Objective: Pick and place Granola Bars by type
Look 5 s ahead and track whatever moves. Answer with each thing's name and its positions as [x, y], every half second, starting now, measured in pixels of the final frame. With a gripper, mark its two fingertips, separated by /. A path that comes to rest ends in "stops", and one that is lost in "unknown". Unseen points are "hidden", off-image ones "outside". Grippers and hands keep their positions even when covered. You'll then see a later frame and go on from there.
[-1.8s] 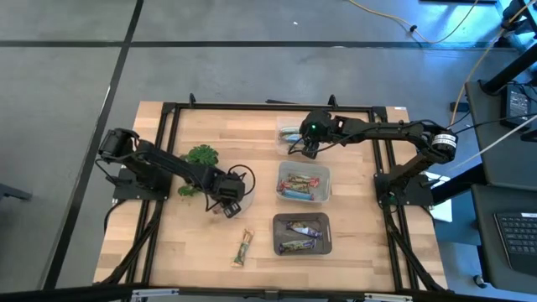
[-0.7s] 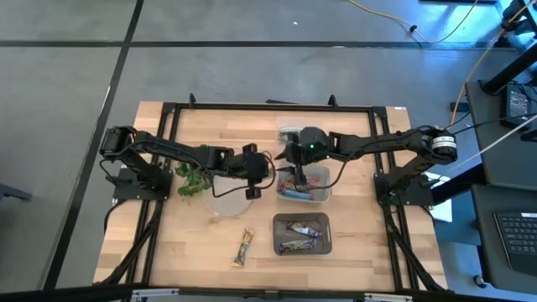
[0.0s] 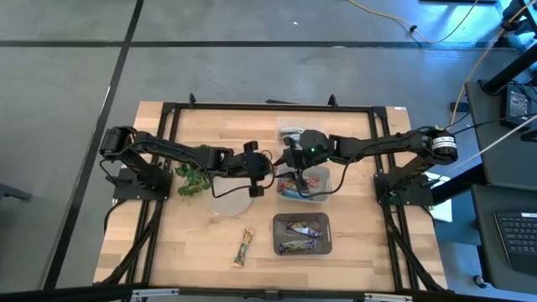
pink-wrapped granola bar: [273, 169] [274, 167] [277, 167] [289, 168] [296, 178] [296, 181] [295, 183] stops
robot's left gripper: [271, 167]/[272, 170] [273, 166]/[273, 169] [272, 166]/[272, 171] [261, 167]/[262, 175] [261, 177]/[262, 185] [261, 179]/[262, 186] [261, 179]/[263, 186] [261, 181]/[263, 189] [261, 187]/[263, 196] [261, 189]/[263, 198] [257, 208]/[259, 217]
robot's right gripper: [275, 178]/[272, 168] [273, 173]/[272, 163] [273, 170]/[272, 165] [288, 168]/[287, 162] [297, 183]/[296, 178] [299, 184]/[299, 179] [302, 186]/[302, 181] [305, 190]/[305, 177] stops

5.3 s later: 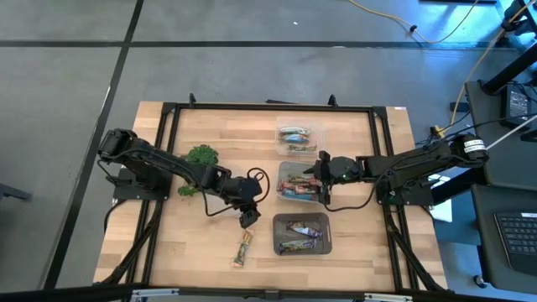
orange and green granola bar: [243, 247] [243, 247] [243, 247] [243, 247] [243, 247] [243, 247] [242, 248] [239, 247] [232, 243] [228, 240] hidden
robot's left gripper: [257, 207]/[260, 215] [258, 204]/[261, 213] [258, 203]/[261, 215] [254, 211]/[259, 223] [248, 224]/[254, 237] [241, 234]/[248, 246] [240, 235]/[246, 249] [241, 236]/[247, 249] [234, 230]/[238, 241] [237, 231]/[238, 235] [248, 228]/[248, 233]

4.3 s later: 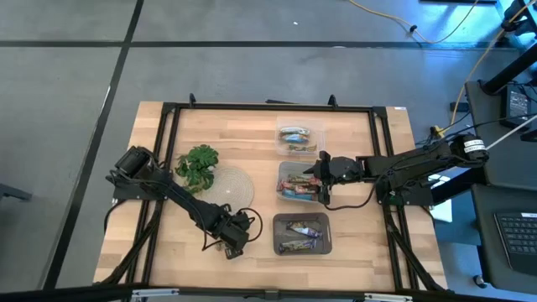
orange and green granola bar: [228, 240] hidden hidden [276, 176] [278, 171] [279, 172] [279, 172] [286, 162] [301, 141] [296, 138] [296, 141]
robot's left gripper: [235, 229]/[237, 236] [240, 231]/[241, 236] [263, 212]/[263, 216] [277, 174]/[278, 178] [278, 166]/[278, 170] [278, 169]/[278, 173] [277, 169]/[278, 174] [271, 164]/[272, 170] [254, 162]/[256, 169] stops
robot's right gripper: [302, 186]/[303, 173] [302, 186]/[303, 173] [296, 184]/[297, 171] [292, 177]/[294, 167] [279, 175]/[283, 165] [276, 174]/[278, 168] [277, 173]/[278, 169] [279, 173]/[280, 169] [299, 144]/[302, 141] [299, 138]/[302, 136] [300, 140]/[303, 138]

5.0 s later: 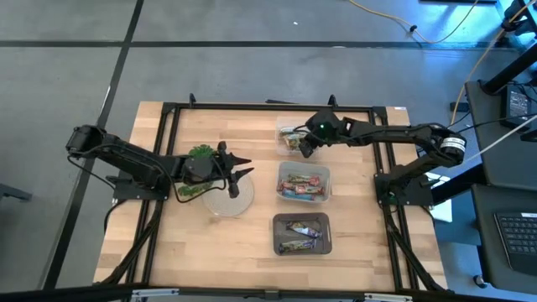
robot's left gripper: [252, 161]/[254, 168] [252, 162]/[253, 168] [252, 162]/[253, 168] [251, 162]/[253, 168] [242, 156]/[244, 162] [221, 148]/[223, 153] [213, 147]/[215, 152] [208, 144]/[210, 149] stops
robot's right gripper: [300, 140]/[303, 138] [305, 140]/[308, 137] [307, 141]/[311, 137] [319, 139]/[325, 128] [327, 158]/[330, 147] [336, 167]/[335, 155] [342, 170]/[340, 157] [343, 155]/[344, 143] [341, 150]/[344, 138] [338, 154]/[341, 142] [338, 154]/[341, 142]

